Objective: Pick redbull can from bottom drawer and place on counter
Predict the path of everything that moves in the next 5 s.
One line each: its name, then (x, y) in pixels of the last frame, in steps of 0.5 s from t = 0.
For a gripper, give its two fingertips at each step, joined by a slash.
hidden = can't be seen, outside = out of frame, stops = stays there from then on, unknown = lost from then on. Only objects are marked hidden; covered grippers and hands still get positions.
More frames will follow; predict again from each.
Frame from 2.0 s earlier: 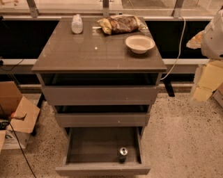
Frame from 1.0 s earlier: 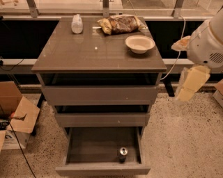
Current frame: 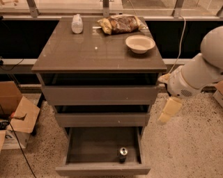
robot gripper: (159, 80)/(160, 123) (156, 87)/(154, 127) (153, 94)/(148, 131) (149, 103)/(141, 138) (148, 108)/(138, 141) (148, 112)/(137, 143) (146, 116)/(134, 144) (145, 119)/(131, 146) (141, 122)/(127, 148) (138, 126)/(123, 151) (136, 129)/(121, 152)

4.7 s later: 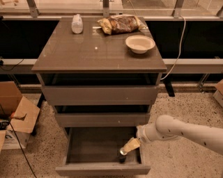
redbull can: (123, 155) (123, 155) (123, 155) (123, 155) (123, 155) (123, 155) (123, 155) (123, 155) (123, 155) (123, 153) (123, 147)
robot gripper: (137, 127)/(122, 152) (136, 130)/(121, 152) (134, 132)/(120, 153) (133, 136)/(118, 156) (131, 139)/(116, 157) (131, 141)/(116, 157) (130, 141)/(116, 156) (126, 146)/(117, 155) (122, 148)/(118, 153) (122, 145)/(119, 150) (122, 139)/(120, 145)

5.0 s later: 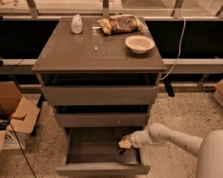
redbull can: (123, 147) (123, 145) (123, 142) (123, 138) (127, 133) (132, 120) (139, 105) (139, 104) (137, 98) (134, 87) (130, 74)
robot gripper: (122, 139)/(120, 145) (121, 136)/(121, 144) (120, 133)/(122, 143) (120, 130)/(124, 142) (122, 126)/(127, 139) (127, 114)/(132, 128) (133, 99)/(137, 114) (132, 98)/(137, 113) (130, 93)/(136, 110) (126, 82)/(132, 98) (122, 69)/(127, 86)

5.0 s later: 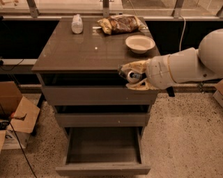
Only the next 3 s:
redbull can: (130, 74) (126, 65) (122, 58) (118, 55) (114, 52) stops
robot gripper: (122, 69)/(127, 86) (119, 58)/(123, 75) (116, 50)/(118, 67) (112, 47)/(114, 63) (108, 44)/(110, 59) (107, 43)/(109, 59) (106, 43)/(109, 63)

